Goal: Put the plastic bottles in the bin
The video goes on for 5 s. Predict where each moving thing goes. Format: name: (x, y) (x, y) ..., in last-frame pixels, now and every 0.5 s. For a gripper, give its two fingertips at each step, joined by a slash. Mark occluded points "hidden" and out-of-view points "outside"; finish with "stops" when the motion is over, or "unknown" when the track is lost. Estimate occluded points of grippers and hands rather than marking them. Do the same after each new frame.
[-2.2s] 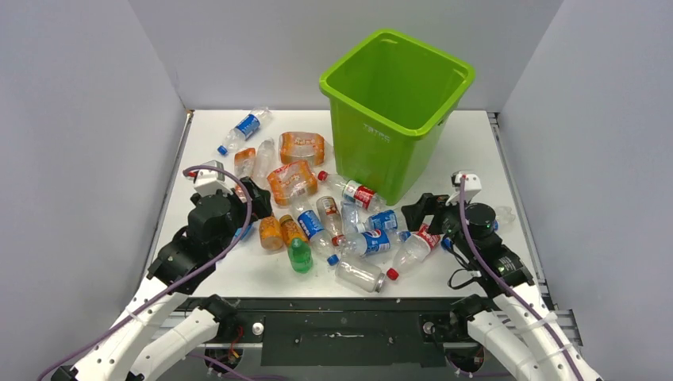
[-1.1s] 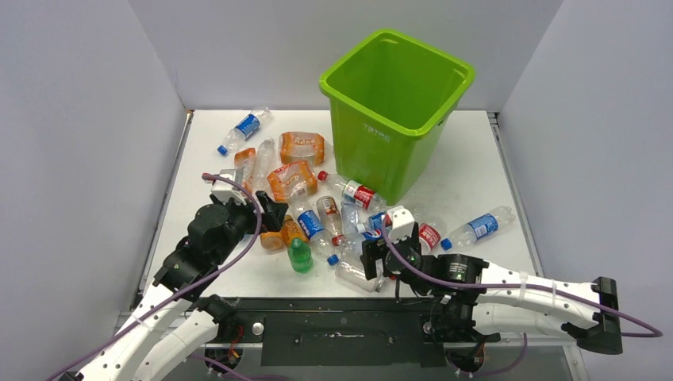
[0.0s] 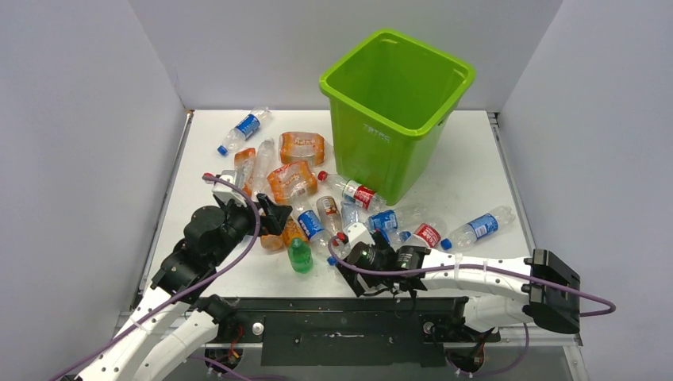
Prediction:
clear jar with silver lid: (360, 275) (360, 275) (360, 275) (360, 277) (362, 267) (364, 227) (363, 217) (362, 215) (362, 210) (361, 206) (360, 204)
robot's left gripper: (261, 203)/(290, 206) (262, 203)/(291, 207) (261, 203)/(290, 207) (261, 202)/(290, 206) (259, 201)/(288, 205) (261, 190)/(284, 199) (309, 179)/(317, 201) (334, 185)/(341, 215) (348, 188)/(365, 217) (324, 200)/(339, 229) (348, 217)/(355, 249)
robot's right gripper: (355, 280)/(378, 260) (351, 281)/(374, 260) (352, 279)/(371, 261) (350, 286)/(372, 264) (344, 277)/(363, 257) (348, 237)/(366, 216) (344, 237)/(360, 214) (338, 237)/(355, 214) (335, 238)/(353, 216) (344, 219)/(358, 199) (335, 218)/(344, 197)

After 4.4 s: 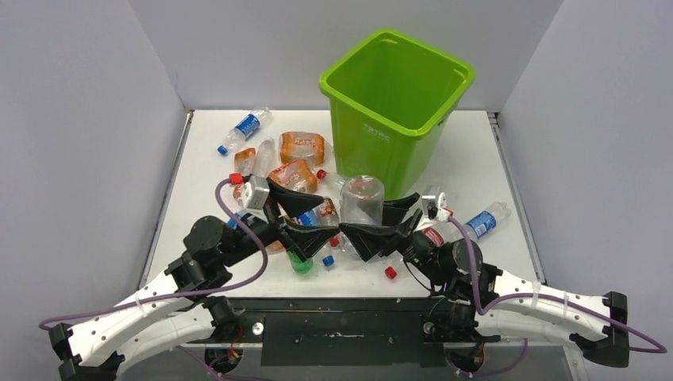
clear jar with silver lid: (362, 206) (360, 204) (358, 202) (357, 202) (355, 202) (352, 203) (351, 205) (355, 208) (358, 208) (355, 208) (336, 217)
robot's left gripper: (324, 198)/(340, 226) (347, 216)/(355, 247) (351, 215)/(353, 249) (355, 221)/(356, 237) (351, 222)/(352, 239) (340, 219)/(342, 237) (341, 222)/(344, 239) (331, 215)/(336, 247) (337, 202)/(333, 233) (347, 205)/(341, 231) (330, 211)/(332, 238)
robot's right gripper: (342, 222)/(357, 202) (334, 218)/(344, 198) (337, 218)/(344, 197) (342, 215)/(345, 195) (336, 221)/(342, 197) (342, 220)/(355, 195) (329, 209)/(350, 184) (348, 209)/(361, 190) (350, 205)/(354, 186) (347, 205)/(351, 187) (357, 214)/(371, 188)

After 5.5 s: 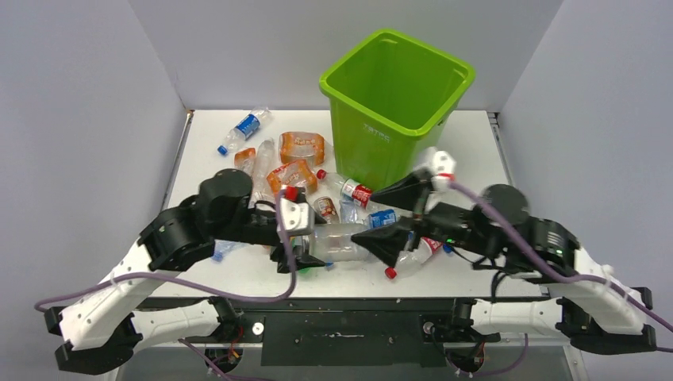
clear jar with silver lid: (336, 243) (325, 262) (319, 264) (329, 256) (357, 224) (427, 101) (450, 40) hidden hidden hidden hidden
robot's left gripper: (325, 228)/(324, 261) (318, 246)/(314, 278) (324, 247)/(319, 279) (323, 234)/(321, 282) (313, 193)/(321, 234) (273, 180)/(297, 200) (241, 198)/(270, 203) (232, 203)/(263, 206) (234, 198)/(269, 202) (231, 201)/(267, 203) (251, 203)/(286, 207)
robot's right gripper: (351, 235)/(368, 196) (332, 259)/(344, 218) (324, 284)/(331, 241) (323, 284)/(329, 251) (330, 254)/(344, 224) (391, 101)/(428, 99) (403, 49)/(433, 56) (388, 69)/(423, 75) (376, 91)/(415, 92) (393, 186)/(423, 180) (391, 219)/(417, 219)

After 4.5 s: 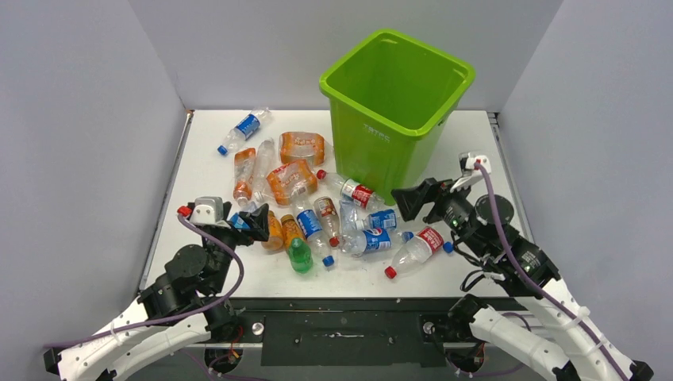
Pepsi bottle with blue cap: (374, 241) (374, 241) (374, 241) (374, 241) (374, 241) (374, 241) (376, 240) (384, 218) (352, 227) (327, 237) (322, 237)
robot's left gripper: (231, 201)/(267, 204) (253, 204)/(287, 208) (273, 212)/(305, 227) (339, 217)/(352, 252) (358, 224)/(362, 258) (365, 220)/(369, 249) (366, 229)/(368, 248) (367, 214)/(371, 227) (331, 217)/(339, 231) (321, 247)/(326, 261) (319, 244)/(324, 258)
robot's right gripper: (393, 190)/(422, 184) (389, 219)/(415, 219) (378, 235)/(403, 237) (408, 222)/(431, 232) (419, 225)/(443, 235) (421, 226)/(445, 236) (422, 227)/(446, 237) (433, 217)/(456, 225) (411, 206)/(434, 198) (366, 197)/(385, 182) (336, 211)/(348, 186)

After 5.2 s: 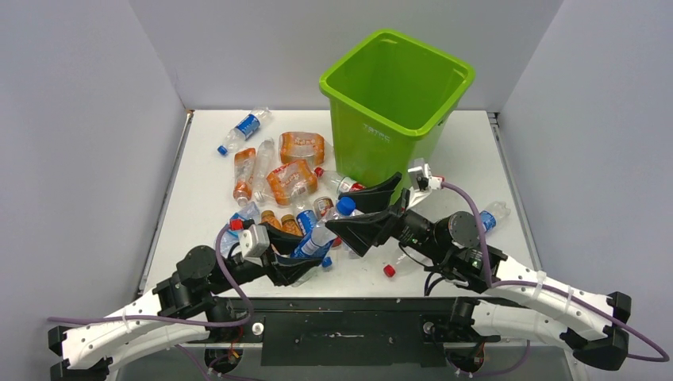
Pepsi bottle with blue cap: (319, 235) (318, 232) (321, 223) (341, 178) (399, 87) (409, 57) (403, 104) hidden hidden hidden hidden
robot's left gripper: (316, 241)/(322, 256) (315, 240)/(321, 254) (315, 240)/(321, 254) (293, 219)/(312, 251) (268, 207)/(293, 232) (248, 202)/(277, 218) (248, 202)/(277, 217) (277, 206)/(306, 228) (346, 220)/(367, 251) (373, 252)/(388, 278) (381, 252)/(394, 274)
robot's right gripper: (327, 221)/(339, 195) (333, 205)/(342, 192) (331, 202)/(336, 195) (348, 153)/(357, 145) (440, 55)/(457, 59) (431, 13)/(445, 20) (420, 19)/(453, 38) (466, 95)/(497, 108) (447, 190)/(476, 198) (446, 207)/(472, 220) (444, 210)/(469, 223)

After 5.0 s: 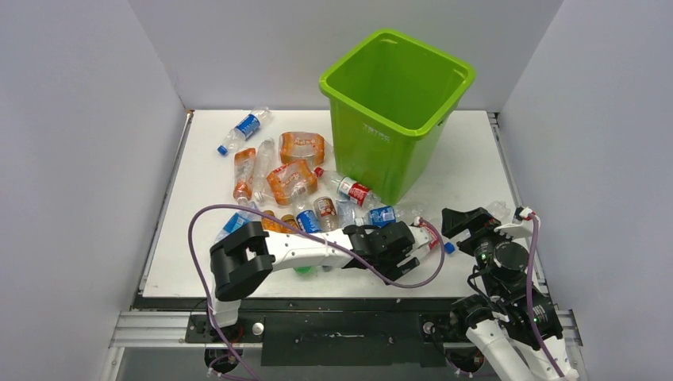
large red-label bottle with red cap: (416, 246) (415, 245) (409, 244) (378, 230) (365, 256) (357, 253) (356, 253) (358, 254) (361, 255) (362, 240) (359, 225)
robot's left gripper: (381, 252)/(394, 274) (381, 260)/(390, 276) (377, 263)/(382, 272) (334, 240)/(340, 252) (313, 245)/(313, 256) (307, 236)/(304, 244) (309, 228)/(306, 234) (309, 228)/(307, 235) (312, 221)/(311, 242) (304, 213)/(330, 248) (333, 212)/(351, 253)
robot's right gripper: (444, 210)/(469, 223) (444, 210)/(469, 223) (444, 211)/(468, 222) (437, 198)/(462, 192) (395, 200)/(414, 187) (368, 212)/(385, 195) (314, 264)/(332, 231) (320, 253)/(335, 229) (326, 249)/(331, 241) (347, 216)/(355, 206) (343, 207)/(348, 197)

